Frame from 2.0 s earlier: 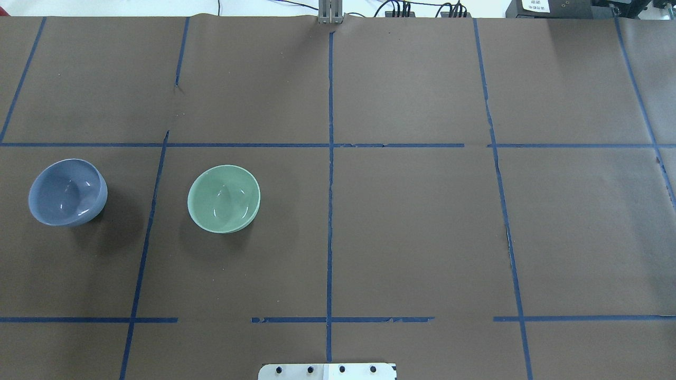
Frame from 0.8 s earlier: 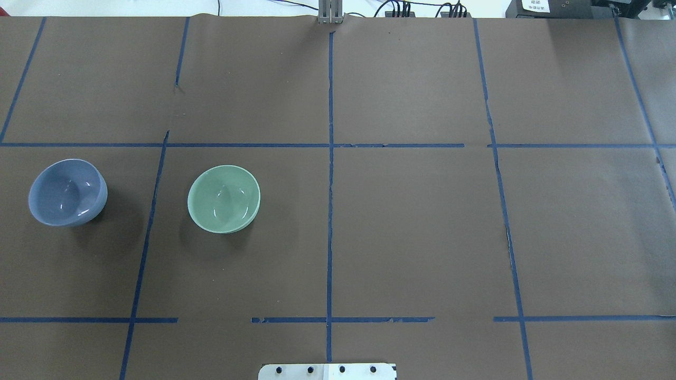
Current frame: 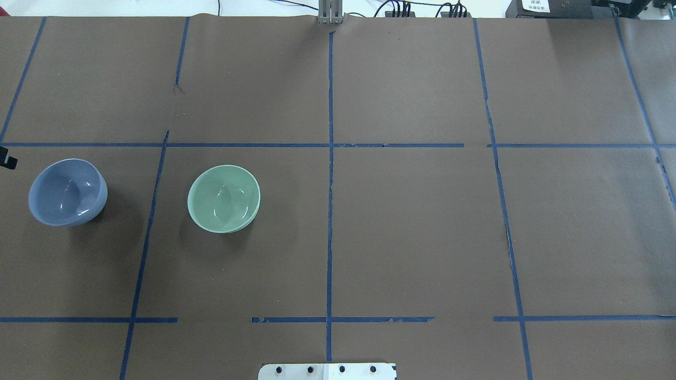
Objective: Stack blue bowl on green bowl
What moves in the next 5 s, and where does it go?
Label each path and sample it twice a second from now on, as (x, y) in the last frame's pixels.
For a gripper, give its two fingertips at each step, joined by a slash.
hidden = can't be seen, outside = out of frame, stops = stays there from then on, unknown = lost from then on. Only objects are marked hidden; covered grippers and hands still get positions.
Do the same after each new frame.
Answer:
blue bowl: (68, 192) (68, 192) (68, 192) (65, 191) (50, 183) (71, 168) (92, 152) (132, 147) (202, 167) (215, 174) (216, 183)
robot's left gripper: outside/(16, 165) (6, 188)/(43, 188) (28, 195)/(61, 194) (45, 196)/(49, 196) (21, 180)/(23, 181) outside outside (104, 161)/(107, 160) (177, 179)/(179, 179) (187, 187)/(189, 187) (186, 193)/(188, 192)

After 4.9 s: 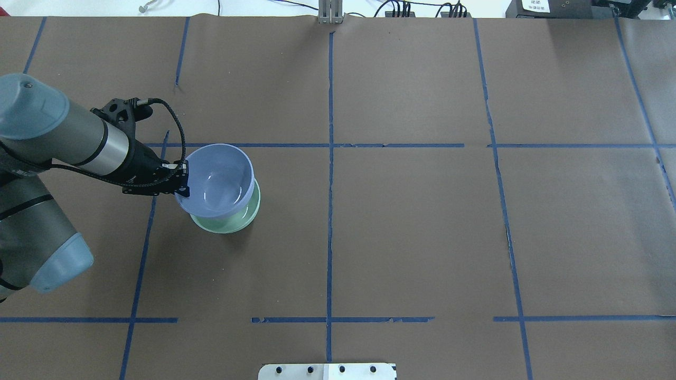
blue bowl: (214, 182) (221, 191) stops
robot's left gripper: (186, 193)/(188, 192) (180, 196)/(194, 192) (163, 192)/(202, 184) (104, 140)/(144, 139) outside/(25, 122) outside outside outside stops

